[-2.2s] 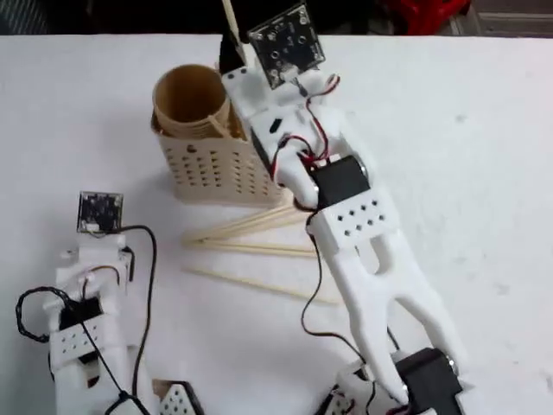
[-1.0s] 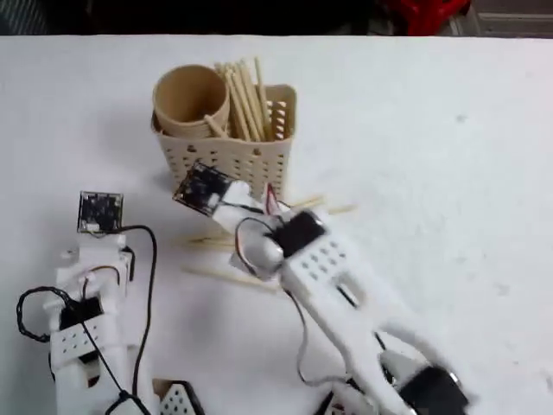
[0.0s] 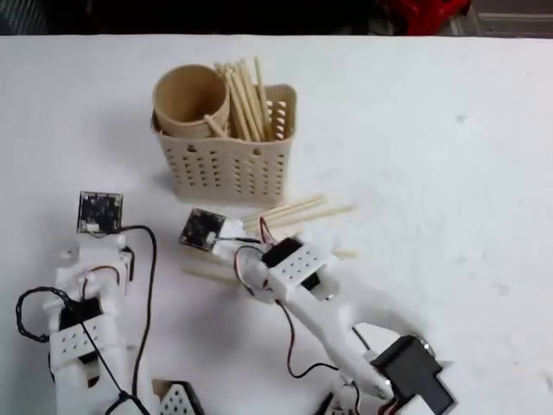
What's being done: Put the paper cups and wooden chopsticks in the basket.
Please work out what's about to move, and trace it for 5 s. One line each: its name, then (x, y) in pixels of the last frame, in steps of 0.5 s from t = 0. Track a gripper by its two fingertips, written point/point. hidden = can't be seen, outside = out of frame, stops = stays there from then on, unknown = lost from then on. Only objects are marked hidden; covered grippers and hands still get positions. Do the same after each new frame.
wooden chopstick: (257, 262) (256, 282) (256, 281) (257, 270) (257, 255) (259, 181) (261, 93) (259, 35) (260, 48) (260, 92) (257, 112)
wooden chopstick: (261, 286) (257, 293) (258, 291) (261, 282) (266, 277) stops
right gripper: (241, 273)/(247, 255) (243, 292)/(247, 275) (245, 290)/(248, 278) (242, 275)/(246, 265) (247, 256)/(252, 249) (252, 183)/(258, 177) (255, 96)/(265, 92) (254, 39)/(265, 37) (260, 73)/(271, 71) (283, 122)/(302, 113) (266, 200)/(284, 182)

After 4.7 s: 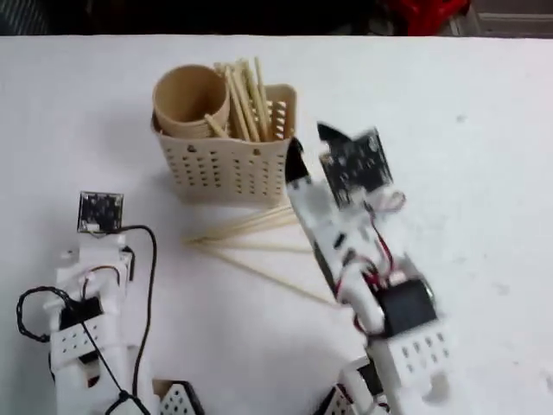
wooden chopstick: (267, 276) (267, 276) (267, 276) (267, 276) hidden (284, 239) (284, 182) (257, 95) (243, 63) (249, 78) (270, 106)
right gripper: (293, 137)/(318, 124) (248, 242)/(262, 221) (240, 269)/(249, 249) (241, 273)/(247, 259) (245, 271)/(249, 264) (261, 246)/(266, 241) (277, 183)/(286, 178) (254, 100)/(264, 94) (238, 65)/(248, 59) (245, 81)/(256, 75) (273, 129)/(283, 124)

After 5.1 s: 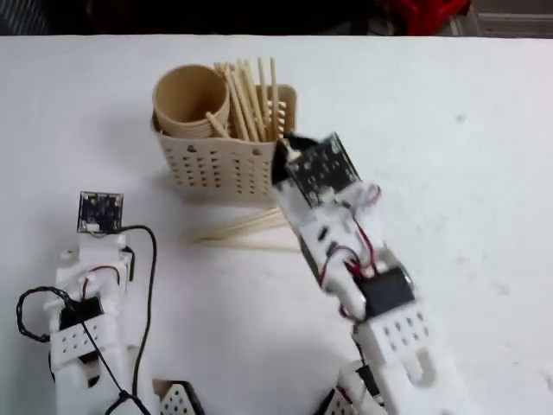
wooden chopstick: (252, 218) (252, 218) (252, 218) (252, 218) (253, 225) (253, 227) (253, 227) (253, 227) (253, 227) (253, 227) (255, 232)
wooden chopstick: (256, 221) (256, 222) (256, 222) (256, 223) (256, 234) (257, 238) (257, 238) (257, 238) (257, 238) (257, 238) (257, 246)
wooden chopstick: (281, 223) (281, 223) (281, 223) (281, 223) (283, 237) (286, 246) (287, 248) (287, 248) (288, 255) (288, 255) (287, 260)
wooden chopstick: (279, 248) (279, 248) (279, 248) (279, 248) (278, 251) (276, 254) (275, 257) (275, 257) (275, 271) stops
right gripper: (280, 140)/(289, 135) (287, 165)/(296, 159) (293, 190)/(303, 184) (300, 214)/(309, 208) (308, 230)/(316, 224) (313, 227)/(320, 221) (311, 217)/(318, 212) (304, 220)/(311, 214) (309, 251)/(317, 246) (321, 220)/(330, 217) (316, 238)/(324, 234)

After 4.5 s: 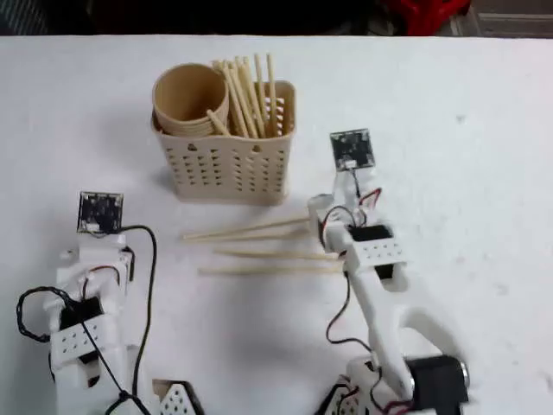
wooden chopstick: (253, 227) (255, 232) (256, 237) (257, 238) (257, 238) (257, 237) (253, 211) (245, 150) (236, 89) (234, 65) (242, 99)
wooden chopstick: (257, 238) (257, 246) (257, 253) stops
wooden chopstick: (288, 255) (287, 260) (286, 265) stops
right gripper: (321, 220)/(330, 217) (316, 238)/(324, 234) (310, 256)/(318, 252) (278, 255)/(287, 245) (255, 250)/(265, 234) (256, 244)/(264, 231) (254, 216)/(259, 210) (244, 156)/(251, 151) (234, 96)/(243, 92) (238, 84)/(248, 80) (262, 146)/(273, 138)

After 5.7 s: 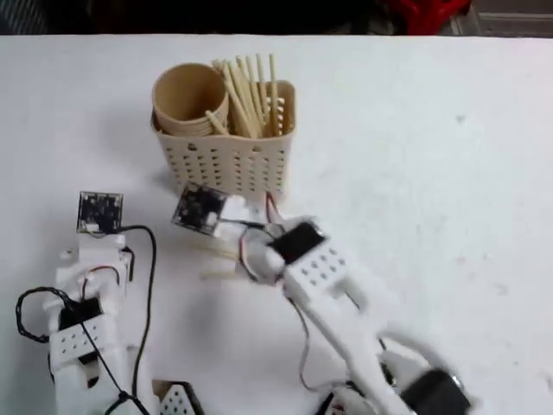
wooden chopstick: (286, 266) (286, 266) (285, 268) (283, 275) (282, 276) (280, 244) (277, 193) (273, 143) (267, 118) (258, 111) (251, 106)
right gripper: (241, 252)/(247, 236) (242, 257)/(249, 241) (242, 266)/(248, 250) (243, 277)/(247, 262) (244, 275)/(247, 265) (247, 240)/(252, 233) (254, 188)/(262, 182) (260, 136)/(272, 131) (258, 115)/(272, 109) (251, 116)/(267, 105) (242, 146)/(258, 132)

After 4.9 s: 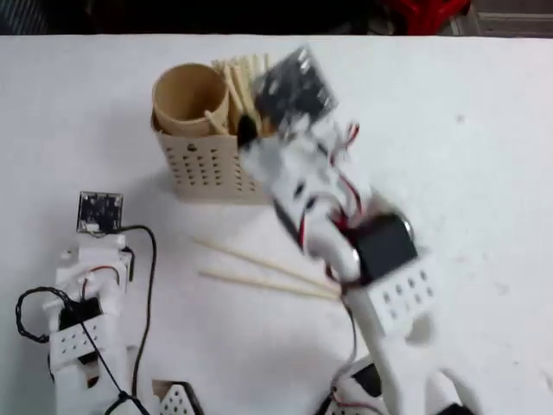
wooden chopstick: (260, 263) (260, 263) (261, 261) (264, 251) hidden (255, 176) (220, 70) (221, 44) (232, 43) hidden (250, 111)
right gripper: (245, 116)/(263, 103) (232, 266)/(239, 248) (235, 261)/(242, 246) (239, 242)/(244, 235) (246, 234)/(252, 227) (252, 183)/(262, 176) (216, 75)/(227, 68) (206, 35)/(217, 29) (220, 48)/(232, 40) (251, 133)/(269, 117) (313, 235)/(327, 223)

